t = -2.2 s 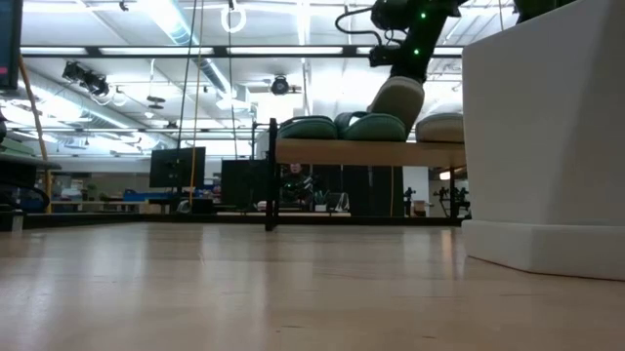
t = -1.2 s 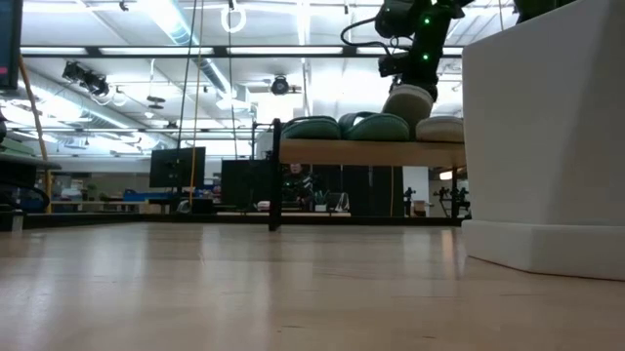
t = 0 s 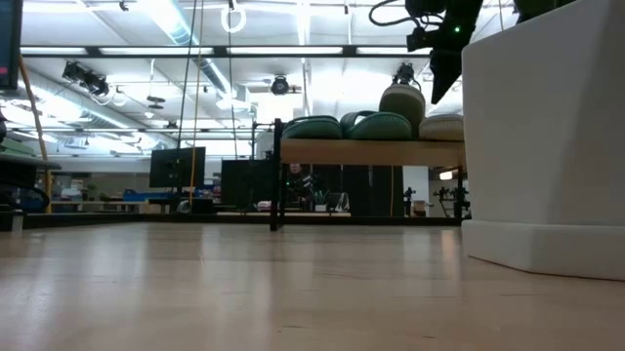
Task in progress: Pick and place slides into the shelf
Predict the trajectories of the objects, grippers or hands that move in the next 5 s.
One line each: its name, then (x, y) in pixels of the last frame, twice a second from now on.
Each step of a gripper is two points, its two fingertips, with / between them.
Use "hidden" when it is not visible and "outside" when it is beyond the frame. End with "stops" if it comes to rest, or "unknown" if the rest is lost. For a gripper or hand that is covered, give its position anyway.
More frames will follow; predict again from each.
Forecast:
green slide: (312, 129) (312, 129) (312, 129) (312, 129) (312, 129) (314, 129) (314, 123) (313, 115) (313, 110) (316, 106) (318, 102)
robot's right gripper: (434, 105)/(434, 103) (402, 75)/(400, 74) (353, 76)/(344, 71) (332, 103)/(323, 96) (326, 125)/(319, 116) (327, 125)/(327, 124) (330, 116)/(330, 116) (327, 89)/(327, 89) (332, 80)/(332, 80) (339, 65)/(339, 65) (339, 69)/(339, 69)

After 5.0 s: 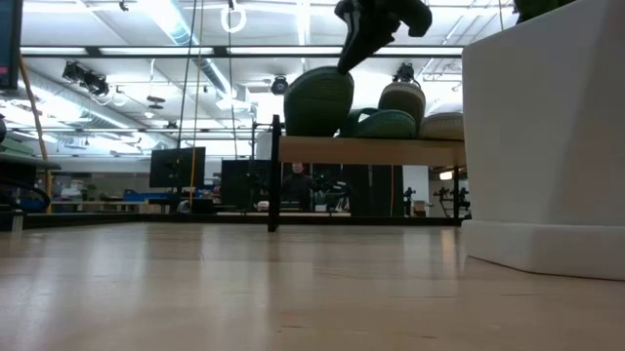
green slide: (318, 102) (316, 114) stops
green slide: (380, 125) (381, 125) (381, 125) (381, 125) (381, 125) (381, 124) (381, 122) (383, 118) (383, 114) stops
robot's right gripper: (339, 69)/(339, 69) (335, 90)/(335, 90) (335, 92)/(332, 91) (358, 95)/(349, 90) (381, 108)/(368, 104) (393, 132)/(382, 126) (384, 120)/(382, 119) (388, 111)/(386, 110) (384, 99)/(382, 98) stops

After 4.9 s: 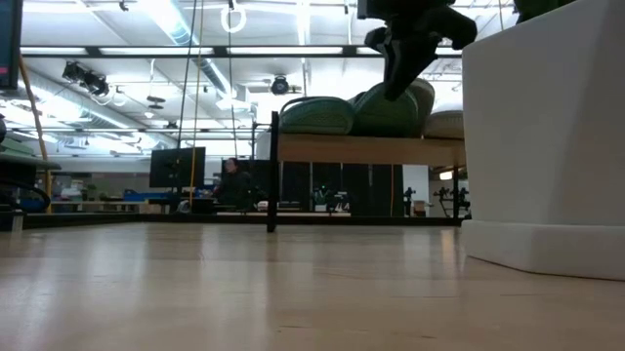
robot's right gripper: (387, 99)/(384, 99) (397, 94)/(382, 93) (375, 58)/(369, 57) (404, 89)/(404, 89) (434, 70)/(433, 71) (451, 108)/(446, 106) (452, 123)/(450, 120) (452, 112)/(452, 112) (455, 102)/(454, 102) (447, 101)/(448, 105) (431, 122)/(438, 129)

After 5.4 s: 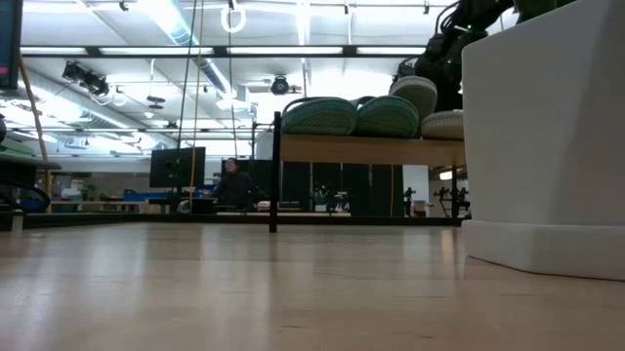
beige slide: (410, 109) (410, 109) (410, 109) (410, 109) (410, 109) (409, 109) (407, 109) (403, 109) (397, 109) stops
beige slide: (448, 126) (448, 126) (448, 126) (448, 126) (448, 126) (446, 125) (445, 125) (442, 125) (442, 125) (441, 125) (435, 129)
robot's right gripper: (420, 117)/(429, 126) (433, 133)/(441, 140) (433, 137)/(441, 144) (433, 144)/(441, 154) (436, 143)/(444, 154) (436, 147)/(443, 156) (439, 152)/(439, 153) (434, 153)/(434, 153) (418, 146)/(418, 146) (419, 152)/(419, 152) (410, 144)/(410, 144)

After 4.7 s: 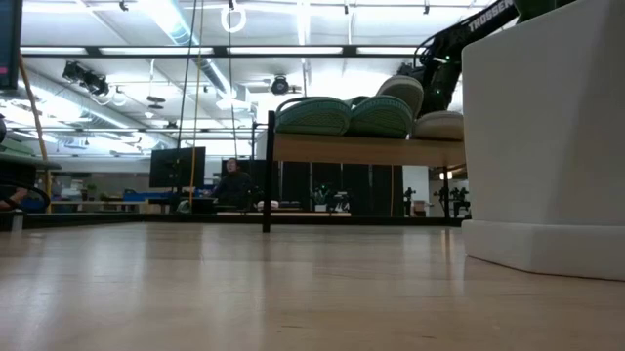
beige slide: (440, 126) (432, 131) (431, 130) (431, 131) (431, 131) (431, 131) (432, 130) (442, 127) (451, 128) stops
robot's right gripper: (418, 153)/(418, 153) (412, 144)/(412, 144) (416, 139)/(418, 140) (422, 107)/(423, 111) (448, 103)/(448, 108) (444, 128)/(442, 124) (433, 134)/(430, 128) (439, 131)/(438, 130) (445, 125)/(445, 124) (453, 126)/(448, 121) (438, 92)/(433, 88)

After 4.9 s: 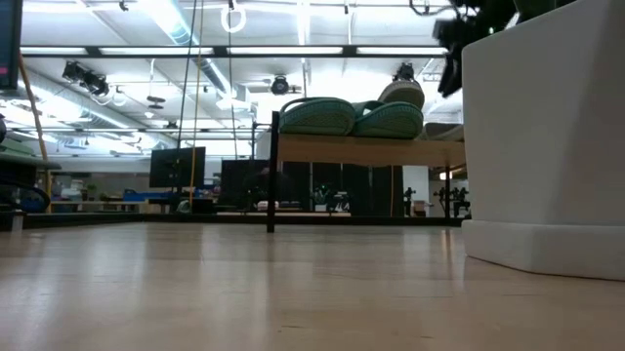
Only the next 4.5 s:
beige slide: (398, 115) (398, 115) (398, 115) (398, 118) (402, 121) (412, 119) (417, 118) (430, 127) stops
beige slide: (452, 132) (452, 132) (452, 132) (452, 132) (454, 131) (459, 130) (461, 130) (469, 129) stops
robot's right gripper: (444, 102)/(440, 96) (432, 76)/(419, 72) (416, 91)/(400, 84) (406, 106)/(402, 104) (414, 101)/(411, 100) (427, 106)/(423, 106) (428, 105)/(420, 105) (441, 98)/(422, 103) (441, 113)/(428, 111) (442, 118)/(435, 115)

